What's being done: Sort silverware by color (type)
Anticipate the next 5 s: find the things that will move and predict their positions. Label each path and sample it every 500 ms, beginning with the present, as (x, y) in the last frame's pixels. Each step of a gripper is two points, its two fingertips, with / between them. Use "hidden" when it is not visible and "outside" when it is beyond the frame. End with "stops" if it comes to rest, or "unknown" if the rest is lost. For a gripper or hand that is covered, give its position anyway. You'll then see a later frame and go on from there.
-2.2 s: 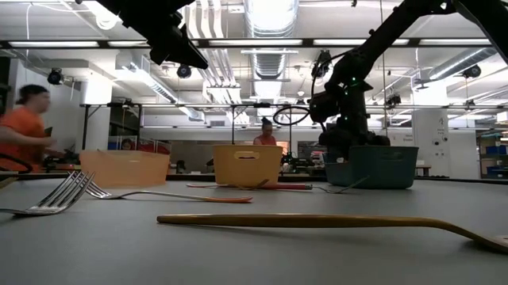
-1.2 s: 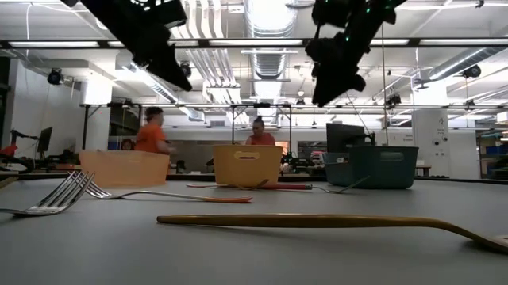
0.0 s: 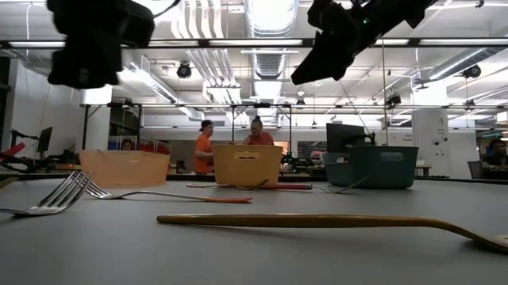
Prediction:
gold fork: hidden hidden hidden hidden hidden hidden hidden (2, 138) (30, 124) (73, 117) (99, 125)
robot's left gripper: (112, 83)/(115, 74) outside/(1, 58) outside outside outside outside outside outside (9, 122)/(9, 122) (106, 115)/(106, 115) (122, 128)/(122, 128)
robot's right gripper: (292, 80)/(293, 83) (292, 78)/(292, 80) (285, 68)/(285, 70) (282, 66)/(283, 67) (281, 65)/(282, 67) (280, 64)/(281, 66) (280, 64)/(281, 66) (281, 67)/(282, 68) (283, 70)/(284, 71) (290, 80)/(290, 80) (294, 86)/(294, 87)

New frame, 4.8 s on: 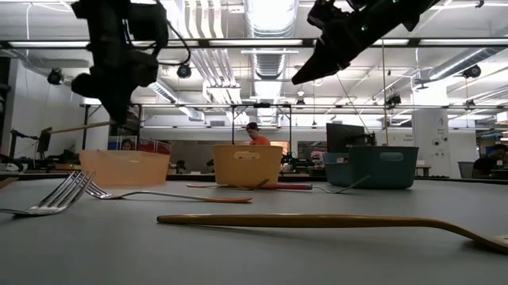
gold fork: (94, 125) (107, 124) (105, 130) (102, 136) (103, 142) (107, 146) (111, 150) hidden hidden hidden hidden
robot's left gripper: (121, 123)/(121, 123) (127, 122)/(127, 122) (125, 127)/(125, 127) (112, 139)/(112, 139) (113, 148)/(113, 148) (125, 149)/(125, 149) (122, 156)/(122, 156) (127, 159)/(127, 159) (131, 160)/(131, 160) (133, 161)/(133, 161) (136, 162)/(136, 162)
robot's right gripper: (292, 83)/(293, 84) (298, 93)/(298, 94) (301, 98)/(300, 99) stops

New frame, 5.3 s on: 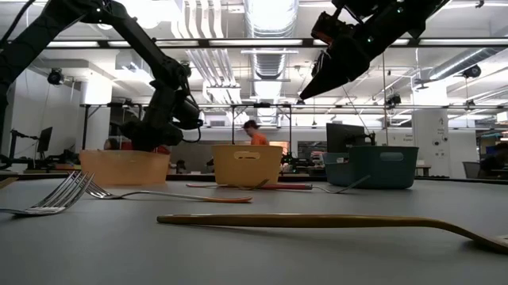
robot's left gripper: (136, 162)/(137, 162) (136, 162)/(137, 162) (135, 162)/(137, 162) (144, 146)/(148, 146) (178, 106)/(182, 104) (204, 77)/(205, 74) (223, 80)/(224, 78) (231, 69)/(232, 67) (231, 69)/(231, 67) (233, 64)/(234, 62) (234, 64)/(234, 62)
robot's right gripper: (301, 98)/(300, 99) (301, 99)/(300, 99) (301, 99)/(300, 99) (301, 98)/(300, 99) (300, 98)/(301, 100) (314, 113)/(318, 118) (340, 114)/(346, 123) (449, 120)/(459, 130) outside outside outside

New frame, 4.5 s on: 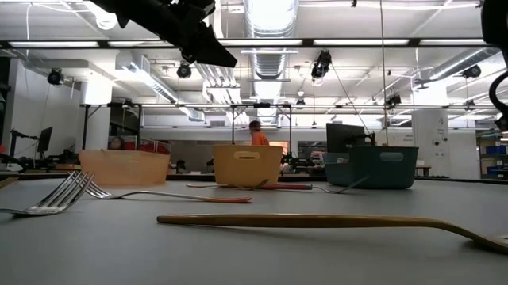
pink-handled fork: hidden hidden hidden hidden (491, 139) (447, 135) (374, 128) (302, 122) (250, 101) (240, 93) (256, 87)
robot's left gripper: (233, 64)/(234, 62) (234, 64)/(234, 62) (235, 62)/(235, 60) (234, 62)/(235, 60) (236, 60)/(236, 59) (237, 53)/(237, 54) (232, 62)/(233, 63) (228, 68)/(228, 70) (217, 61)/(218, 62) (208, 44)/(208, 44) (210, 45)/(210, 42)
robot's right gripper: outside outside outside outside outside (420, 117)/(420, 118) (334, 95)/(334, 96) (286, 106)/(286, 107) (240, 87)/(240, 87) (236, 79)/(236, 79) (234, 80)/(234, 80)

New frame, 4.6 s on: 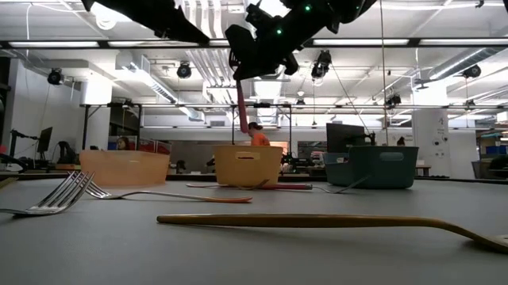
pink-handled fork: (240, 93) (261, 86) (281, 79) (301, 89) (325, 106) (357, 124) (377, 137) (372, 146) (372, 152) hidden hidden
robot's left gripper: (207, 41)/(208, 41) (210, 46)/(211, 43) (215, 37)/(216, 32) (213, 40)/(215, 39) (208, 52)/(210, 52) (203, 57)/(205, 58) (201, 63)/(203, 65) stops
robot's right gripper: (236, 78)/(236, 78) (236, 80)/(236, 80) (270, 77)/(270, 77) (298, 82)/(298, 82) (319, 107)/(319, 107) (346, 125)/(346, 125) (368, 138)/(368, 138) (361, 147)/(361, 147) (360, 153)/(360, 153) (360, 153)/(360, 153) (341, 127)/(341, 127)

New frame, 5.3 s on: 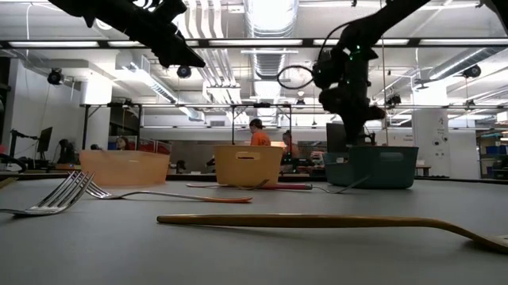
robot's left gripper: (202, 62)/(203, 65) (202, 62)/(203, 65) (202, 62)/(203, 64) (202, 62)/(203, 65) (202, 62)/(203, 65) (202, 62)/(203, 65) (202, 62)/(203, 65) (202, 62)/(203, 65) (202, 62)/(203, 65) (193, 80)/(195, 81) (192, 86)/(194, 84)
robot's right gripper: (352, 142)/(352, 142) (356, 164)/(361, 165) (357, 172)/(364, 172) (358, 179)/(362, 179) (359, 174)/(360, 174) (369, 170)/(370, 170) (363, 172)/(365, 172) (360, 172)/(366, 172) (349, 154)/(355, 155) (323, 116)/(328, 119) (301, 93)/(304, 97)

